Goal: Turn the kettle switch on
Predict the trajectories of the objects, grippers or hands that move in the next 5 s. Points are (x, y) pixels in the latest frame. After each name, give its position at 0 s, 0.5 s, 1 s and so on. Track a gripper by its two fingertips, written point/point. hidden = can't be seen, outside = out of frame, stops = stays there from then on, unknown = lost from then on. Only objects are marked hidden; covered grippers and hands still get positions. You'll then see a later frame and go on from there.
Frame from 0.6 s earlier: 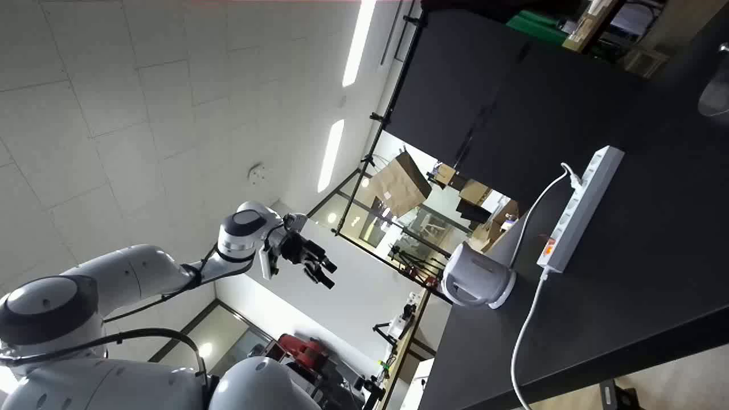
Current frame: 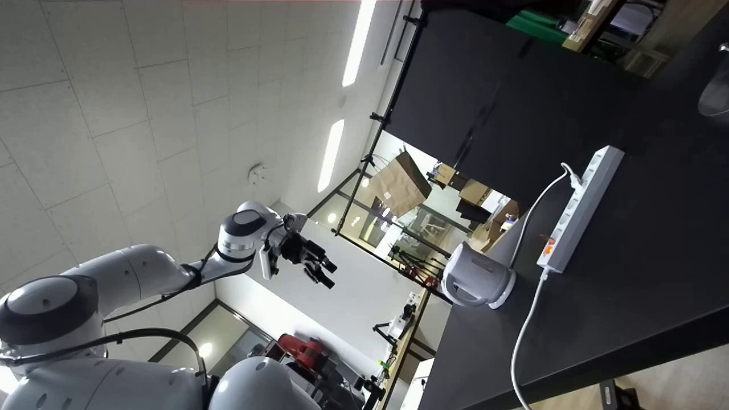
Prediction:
black robot gripper: (335, 270)/(331, 286) (360, 253)/(354, 269) (385, 239)/(378, 256) (401, 235)/(396, 251) (405, 238)/(400, 252) (419, 250)/(416, 260) (430, 262)/(427, 268) (433, 271)/(431, 276) (437, 276)/(435, 280) (441, 278)/(439, 282) (443, 280)/(441, 284)

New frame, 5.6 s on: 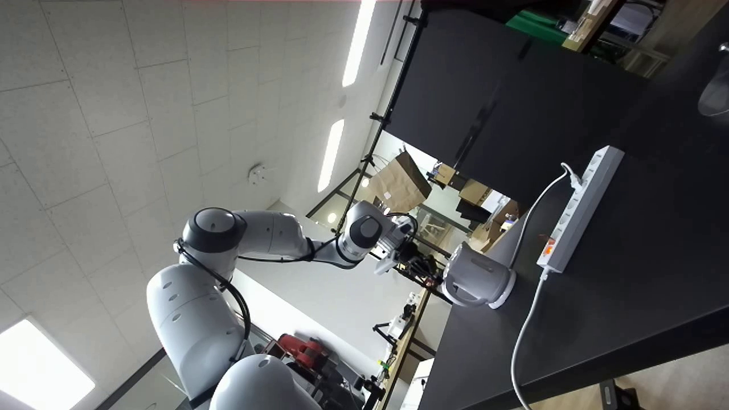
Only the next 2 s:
black robot gripper: (444, 282)/(442, 286) (443, 280)/(441, 284) (433, 271)/(431, 275) (421, 260)/(419, 265) (417, 249)/(415, 254)

